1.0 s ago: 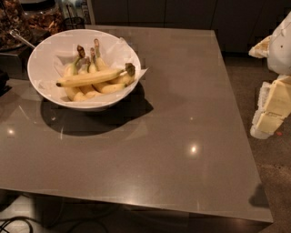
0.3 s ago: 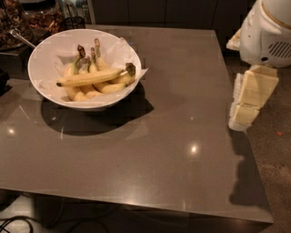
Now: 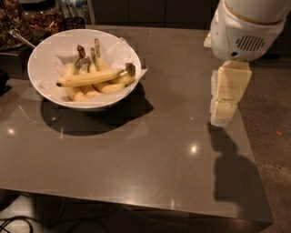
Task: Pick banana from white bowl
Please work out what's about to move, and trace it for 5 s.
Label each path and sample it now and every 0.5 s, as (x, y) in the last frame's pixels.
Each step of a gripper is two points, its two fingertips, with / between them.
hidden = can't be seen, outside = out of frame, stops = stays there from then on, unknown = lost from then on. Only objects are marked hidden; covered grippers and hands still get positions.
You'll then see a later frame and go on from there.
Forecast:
robot gripper with cream fingers: (219, 124)/(216, 111) (202, 119)/(198, 106) (188, 110)/(185, 98) (155, 89)/(151, 78) (138, 80)/(135, 71) (132, 77)/(128, 68) (125, 73)/(122, 65) (118, 74)/(116, 65) (108, 77)/(106, 67) (104, 84)/(102, 72) (102, 93)/(100, 77)

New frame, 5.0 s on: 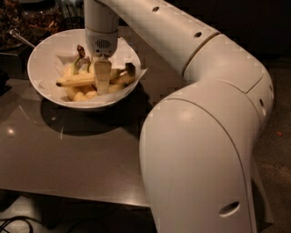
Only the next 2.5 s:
robot gripper with cream fingers: (102, 93)/(100, 77) (103, 91)/(101, 78) (101, 88)/(100, 79) stops

